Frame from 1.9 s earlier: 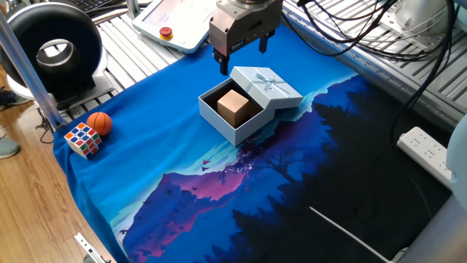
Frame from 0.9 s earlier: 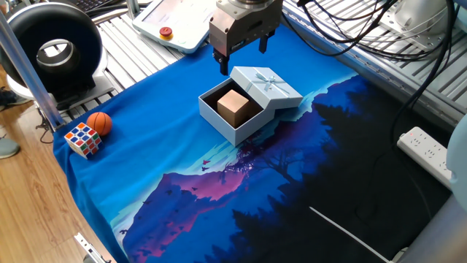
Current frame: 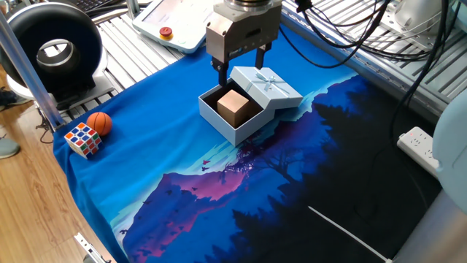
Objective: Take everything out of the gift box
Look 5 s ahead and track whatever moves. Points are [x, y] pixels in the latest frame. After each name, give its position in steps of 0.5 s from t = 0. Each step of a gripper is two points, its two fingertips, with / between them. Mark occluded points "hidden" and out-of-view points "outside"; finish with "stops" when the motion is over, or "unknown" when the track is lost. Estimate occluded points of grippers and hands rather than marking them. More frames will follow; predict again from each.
robot gripper: [223, 85]/[259, 68] [228, 83]/[254, 70] [235, 78]/[250, 71] [241, 75]/[246, 72] [243, 77]/[246, 75] [243, 80]/[246, 78] [244, 84]/[247, 82] [250, 87]/[253, 85] stops

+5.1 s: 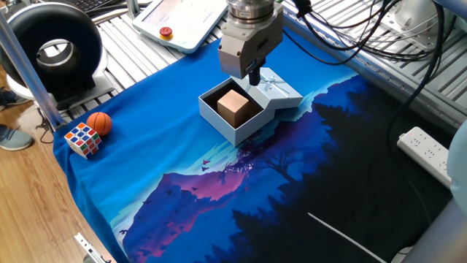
robot gripper: [253, 85]/[256, 83] [251, 85]/[254, 83] [250, 84]/[252, 82] [252, 86]/[255, 83] [251, 89]/[254, 87] [247, 91]/[250, 89] [245, 91]/[248, 88] [240, 91]/[243, 88] [229, 89]/[233, 85] [222, 93]/[234, 79] [217, 101]/[233, 82]

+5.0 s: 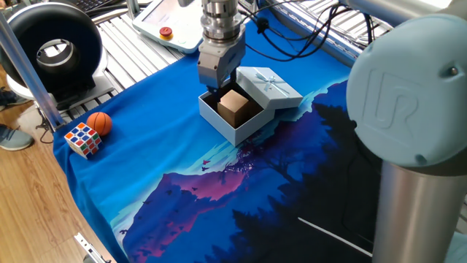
wooden cube: [233, 108] [233, 108] [233, 108] [233, 108] [233, 108] [236, 109] [238, 105] [225, 116] [200, 142] [198, 148] [201, 151]
robot gripper: [217, 101]/[233, 82] [214, 105]/[233, 85] [216, 107]/[234, 88] [218, 109]/[236, 89] [219, 110]/[237, 91] [223, 111]/[240, 91] [224, 105]/[242, 87] [209, 114]/[233, 94] [183, 139]/[206, 122] [183, 148]/[205, 132] [184, 153]/[207, 133]

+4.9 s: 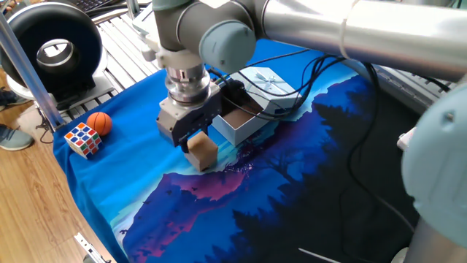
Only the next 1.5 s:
robot gripper: [185, 152]/[207, 134] [179, 155]/[210, 128] [190, 126]/[223, 100] [214, 92]/[239, 72]

